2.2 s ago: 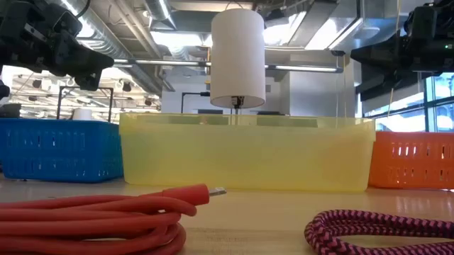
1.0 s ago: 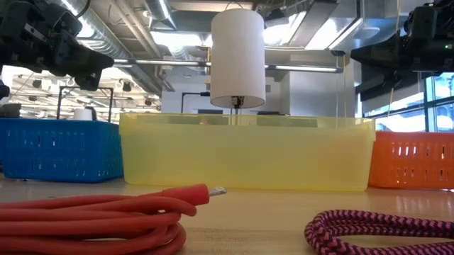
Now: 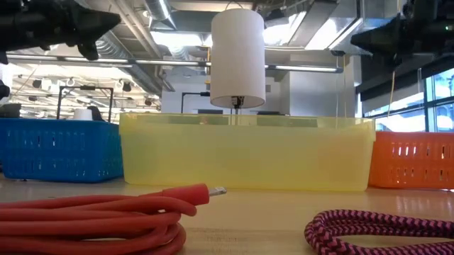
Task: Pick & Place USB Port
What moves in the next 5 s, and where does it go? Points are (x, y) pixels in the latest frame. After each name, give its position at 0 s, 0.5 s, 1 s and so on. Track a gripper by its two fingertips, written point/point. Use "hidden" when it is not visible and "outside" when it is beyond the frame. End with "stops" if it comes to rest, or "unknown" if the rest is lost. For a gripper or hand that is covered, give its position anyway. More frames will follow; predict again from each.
coiled white USB cable: hidden hidden hidden hidden hidden hidden hidden (299, 82) (243, 73) (231, 91) hidden
robot's left gripper: (121, 19)/(121, 19) (124, 26)/(124, 26) (124, 28)/(124, 28) (126, 36)/(125, 35) (127, 47)/(127, 47) (126, 40)/(126, 39) (124, 27)/(124, 27) (124, 28)/(124, 28) (127, 34)/(127, 34) (131, 42)/(131, 42) (131, 40)/(131, 40)
robot's right gripper: (349, 39)/(349, 41) (332, 84)/(332, 83) (315, 123)/(316, 123) (318, 144)/(319, 144) (320, 173)/(320, 171) (325, 165)/(325, 164) (330, 125)/(330, 125) (294, 37)/(293, 40) (242, 55)/(242, 58) (229, 101)/(229, 103) (237, 154)/(237, 154)

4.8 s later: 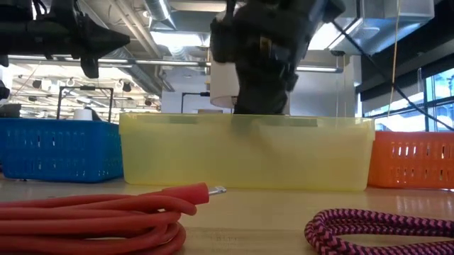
teal braided USB cable: hidden hidden hidden hidden hidden hidden hidden (121, 108) (133, 84) (153, 44) (173, 4)
robot's left gripper: (131, 41)/(131, 40) (131, 40)/(131, 39) (130, 39)/(130, 38) (114, 105)/(114, 105) (100, 140)/(103, 139) (86, 157)/(89, 159) (84, 163)/(84, 164) (116, 131)/(116, 131) (161, 47)/(161, 47) outside outside
robot's right gripper: (233, 138)/(234, 140) (236, 153)/(238, 156) (215, 91)/(221, 97) (269, 58)/(273, 53) (285, 59)/(290, 53) (285, 59)/(289, 53) (284, 59)/(289, 53) (285, 60)/(290, 54) (289, 80)/(294, 73) (279, 32)/(285, 28) outside

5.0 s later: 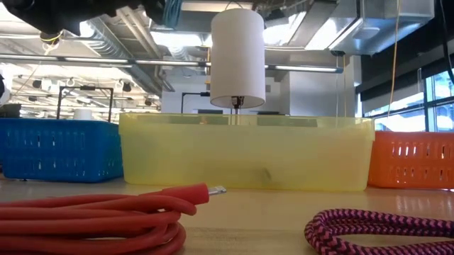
teal braided USB cable: (173, 4) (179, 4) (199, 7) (248, 9) (254, 6) (260, 8) (286, 13) (314, 24) (335, 40) (387, 58) (391, 73)
robot's left gripper: outside outside outside outside outside outside outside (199, 63)/(198, 54) (154, 100)/(155, 95) (149, 97)/(150, 93) (151, 96)/(151, 92)
robot's right gripper: outside outside outside outside outside outside outside (316, 3)/(316, 3) (329, 20)/(329, 20) (348, 27)/(348, 27) (371, 54)/(371, 54)

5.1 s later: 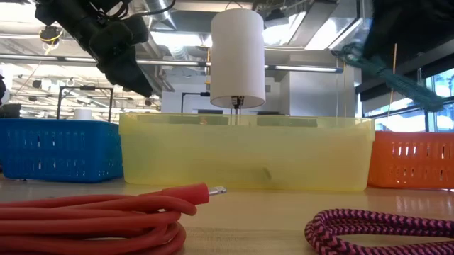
teal braided USB cable: (389, 76) (372, 114) (376, 161) (379, 170) stops
purple USB cable: hidden hidden hidden hidden hidden hidden hidden hidden hidden (33, 77) (92, 47)
robot's left gripper: (151, 96)/(151, 92) (151, 95)/(151, 92) (151, 96)/(151, 93) (151, 96)/(151, 92) (134, 108)/(133, 104) (67, 126)/(66, 122) outside outside outside (53, 58)/(53, 58) (115, 24)/(116, 24)
robot's right gripper: (364, 59)/(364, 59) (344, 98)/(344, 98) (344, 141)/(345, 141) (338, 133)/(351, 137) (324, 58)/(335, 68) (321, 14)/(327, 26) stops

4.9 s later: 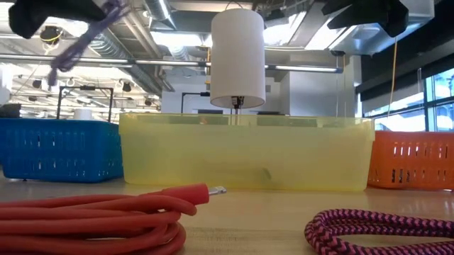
purple USB cable: (87, 38) (112, 84) (93, 128) (85, 143) stops
robot's left gripper: (106, 21)/(106, 20) (126, 68)/(126, 68) (103, 121)/(104, 121) (103, 123)/(111, 120) (114, 89)/(128, 78) (120, 24)/(126, 17) (120, 18)/(124, 15) (115, 63)/(124, 62) (107, 102)/(115, 106) (114, 140)/(117, 144) (113, 161)/(116, 164)
robot's right gripper: (323, 14)/(328, 27) (323, 14)/(328, 27) (325, 15)/(329, 28) (324, 15)/(328, 28) (324, 14)/(328, 28) (330, 24)/(333, 35) (332, 67)/(338, 70) (315, 71)/(322, 75) (304, 60)/(310, 66) (307, 58)/(312, 65) (309, 55)/(314, 63)

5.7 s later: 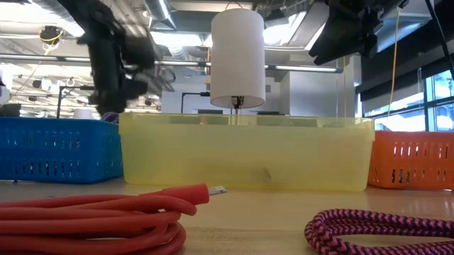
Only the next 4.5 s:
coiled white USB cable: hidden hidden hidden (204, 75) (200, 132) hidden hidden hidden hidden hidden
translucent yellow bin: (247, 152) (247, 152) (247, 152) (247, 152) (243, 152) (236, 151) stops
robot's left gripper: (117, 134)/(118, 135) (165, 37)/(164, 34) (179, 6)/(176, 1) (190, 72)/(186, 70) (181, 133)/(177, 132) (176, 163)/(173, 163) (185, 150)/(168, 150) (173, 66)/(159, 58) (127, 54)/(134, 46) (115, 73)/(124, 65)
robot's right gripper: (310, 56)/(314, 64) (309, 56)/(314, 63) (308, 55)/(313, 63) (308, 55)/(313, 63) (309, 55)/(314, 63) (309, 55)/(314, 63) (309, 55)/(314, 63) (322, 65)/(326, 72) (302, 77)/(310, 83) (255, 103)/(263, 109)

